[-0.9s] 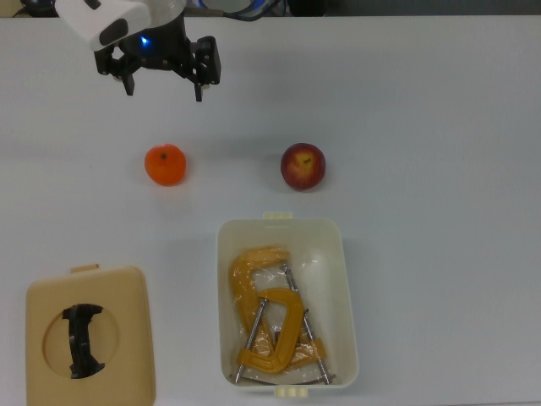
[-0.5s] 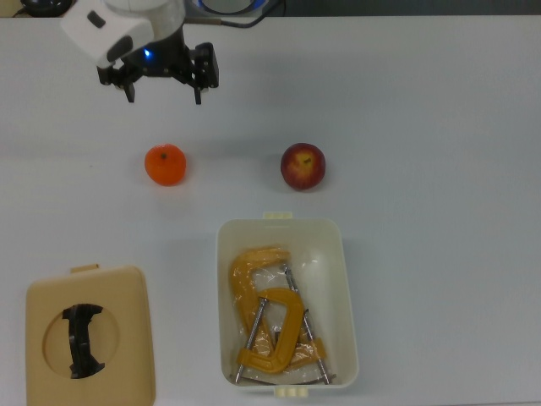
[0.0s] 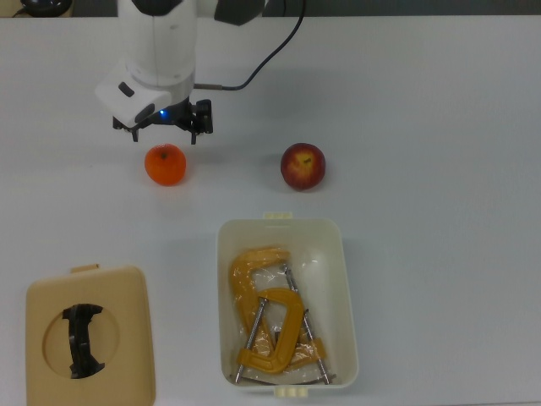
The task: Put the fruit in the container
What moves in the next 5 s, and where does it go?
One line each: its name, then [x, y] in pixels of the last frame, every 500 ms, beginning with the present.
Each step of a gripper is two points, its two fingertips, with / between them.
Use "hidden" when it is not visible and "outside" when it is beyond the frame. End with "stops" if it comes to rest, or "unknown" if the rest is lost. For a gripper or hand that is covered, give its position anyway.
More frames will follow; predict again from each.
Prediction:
orange: [166, 165] [166, 165] [163, 166] [163, 172] [204, 181] [258, 220] [250, 277] [247, 301] stops
gripper: [140, 138]/[193, 141] [140, 146]/[189, 151] [144, 155]/[187, 160] [146, 160]/[186, 169] [183, 165]/[226, 176] [244, 204]/[286, 218] [236, 205]/[288, 226] [254, 165]/[309, 177] [290, 154]/[339, 160] [281, 161]/[327, 166] [284, 165]/[326, 169]

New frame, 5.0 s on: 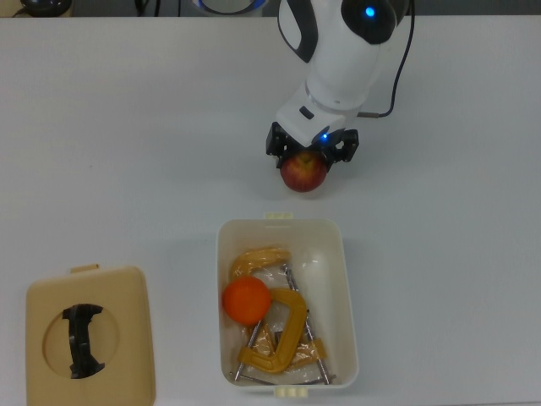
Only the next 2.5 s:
red apple: [303, 168] [288, 169] [259, 224] [309, 263] stops
gripper: [284, 165]/[326, 169] [268, 162]/[320, 171] [242, 214]/[289, 235] [235, 214]/[287, 236] [194, 156]/[251, 165] [129, 80]/[192, 86]

